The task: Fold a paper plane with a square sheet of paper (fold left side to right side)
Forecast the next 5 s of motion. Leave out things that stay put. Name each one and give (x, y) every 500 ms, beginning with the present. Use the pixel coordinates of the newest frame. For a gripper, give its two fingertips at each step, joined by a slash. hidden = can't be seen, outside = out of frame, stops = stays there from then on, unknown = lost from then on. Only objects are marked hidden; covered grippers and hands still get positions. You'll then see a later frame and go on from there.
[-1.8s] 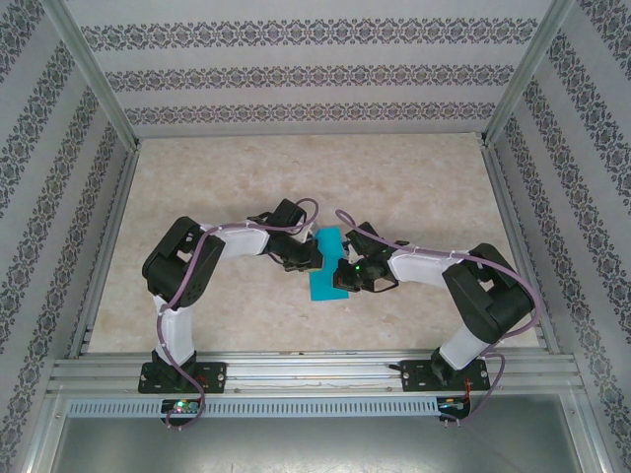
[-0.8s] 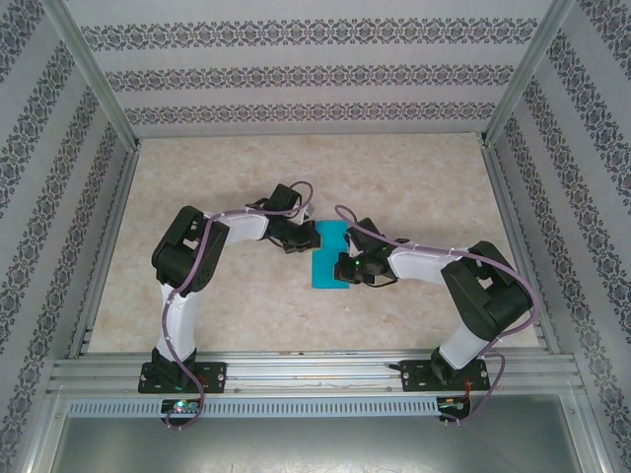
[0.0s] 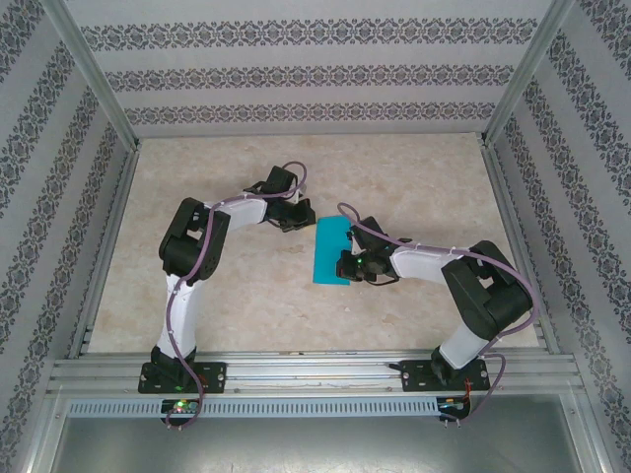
robot's left gripper: (313, 223)/(314, 223) (311, 228)/(311, 228) (327, 230)/(327, 230) (323, 225)/(324, 225) (311, 212)/(311, 212) (320, 241)/(320, 241) (320, 252)/(321, 252) stops
robot's right gripper: (340, 274)/(340, 274) (342, 276)/(342, 276) (342, 277)/(342, 277) (342, 277)/(342, 277) (342, 277)/(342, 277) (342, 276)/(342, 276) (341, 276)/(341, 276) (343, 262)/(352, 266) (345, 280)/(354, 285) (341, 274)/(350, 279) (344, 262)/(351, 267)

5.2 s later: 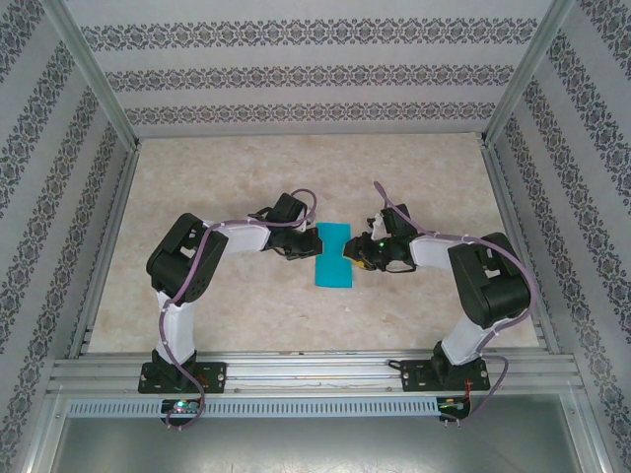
robot's left gripper: (321, 253)/(321, 253) (318, 247)/(322, 246) (334, 267)/(347, 278) (335, 272)/(351, 293) (340, 274)/(346, 283) (342, 279)/(342, 279) (337, 272)/(337, 272) (335, 272)/(335, 272) (332, 269)/(332, 269) (323, 268)/(323, 268) (321, 268)/(321, 268)
robot's right gripper: (343, 255)/(349, 260) (345, 257)/(345, 257) (345, 257)/(345, 257) (345, 258)/(345, 258) (346, 260)/(346, 260) (347, 251)/(350, 254) (366, 259)/(366, 259) (349, 286)/(349, 286) stops

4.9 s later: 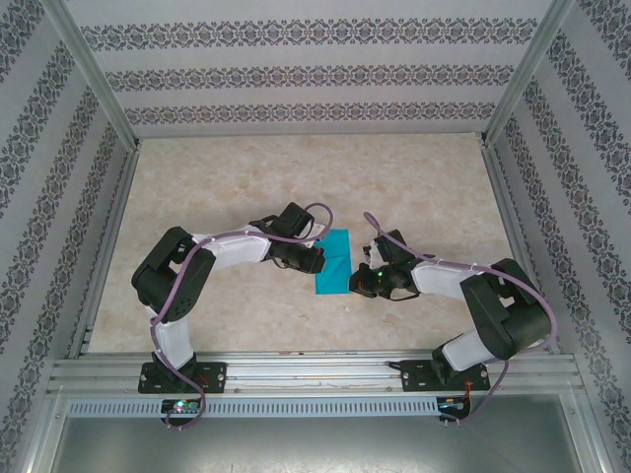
robot's left gripper: (321, 268)/(321, 268) (321, 269)/(321, 269) (321, 268)/(321, 268) (322, 268)/(322, 268) (321, 269)/(321, 269) (321, 269)/(321, 269) (322, 269)/(322, 269) (322, 267)/(322, 267) (321, 267)/(322, 267) (317, 252)/(322, 253) (327, 276)/(330, 277)
robot's right gripper: (349, 289)/(349, 289) (349, 290)/(349, 290) (349, 290)/(349, 290) (349, 290)/(349, 290) (349, 289)/(349, 289) (343, 274)/(343, 274) (331, 264)/(331, 264) (331, 267)/(331, 267) stops

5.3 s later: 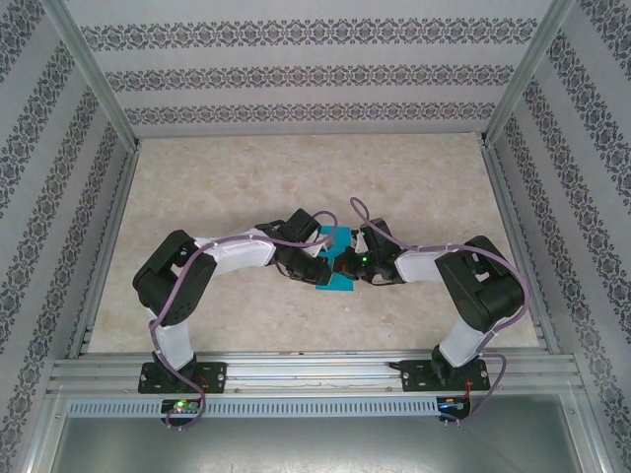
robot's right gripper: (334, 269)/(334, 269) (334, 269)/(334, 269) (334, 269)/(334, 269) (334, 269)/(334, 269) (334, 266)/(334, 266) (328, 269)/(328, 269) (330, 272)/(330, 272) (344, 261)/(344, 261) (359, 253)/(359, 253) (341, 258)/(341, 258) (342, 264)/(342, 264)

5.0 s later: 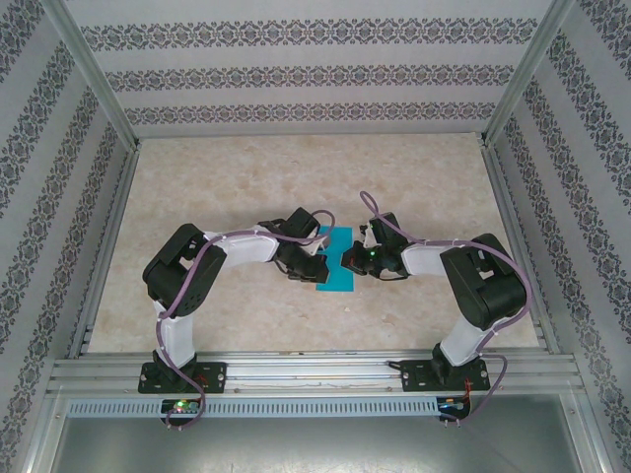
robot's left gripper: (324, 282)/(325, 282) (333, 275)/(334, 276) (330, 281)/(331, 281) (327, 284)/(328, 284) (323, 288)/(324, 288) (320, 291)/(321, 291) (317, 293)/(318, 294) (306, 276)/(314, 276) (318, 261)/(327, 260) (325, 260)/(327, 260) (322, 253)/(322, 253)
robot's right gripper: (342, 264)/(342, 264) (342, 264)/(342, 264) (343, 265)/(343, 265) (343, 265)/(343, 265) (343, 266)/(343, 266) (343, 266)/(343, 266) (343, 267)/(343, 267) (342, 246)/(354, 252) (355, 248)/(377, 261) (353, 248)/(373, 260) (344, 255)/(359, 264)

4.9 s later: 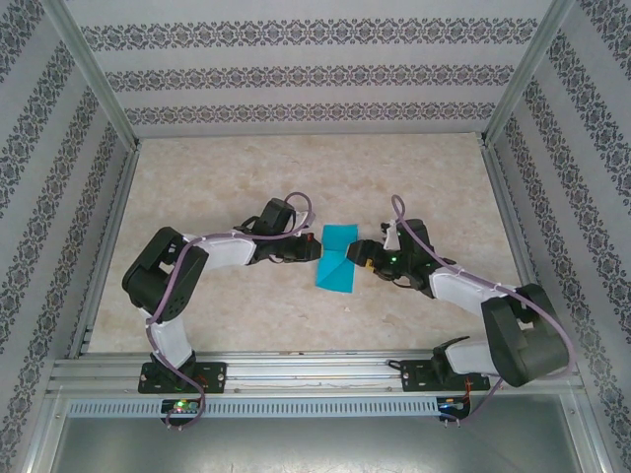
blue folded paper: (337, 257) (338, 256) (337, 255) (337, 253) (347, 222) (355, 190) (351, 181) (348, 185) (347, 187) (335, 192) (318, 198)
robot's left gripper: (322, 254)/(322, 254) (321, 251)/(321, 251) (321, 251)/(321, 251) (316, 249)/(322, 249) (296, 219)/(312, 219) (301, 201)/(309, 196) (327, 202)/(330, 198) (331, 200)/(333, 199) (331, 200)/(332, 200) (326, 207)/(326, 207) (310, 219)/(310, 219)
robot's right gripper: (347, 253)/(362, 263) (335, 252)/(344, 258) (332, 256)/(335, 258) (332, 255)/(332, 255) (342, 230)/(342, 230) (353, 201)/(353, 201) (349, 195)/(349, 195) (343, 197)/(343, 197) (345, 198)/(347, 197) (364, 205)/(372, 206) (378, 219)/(397, 229)

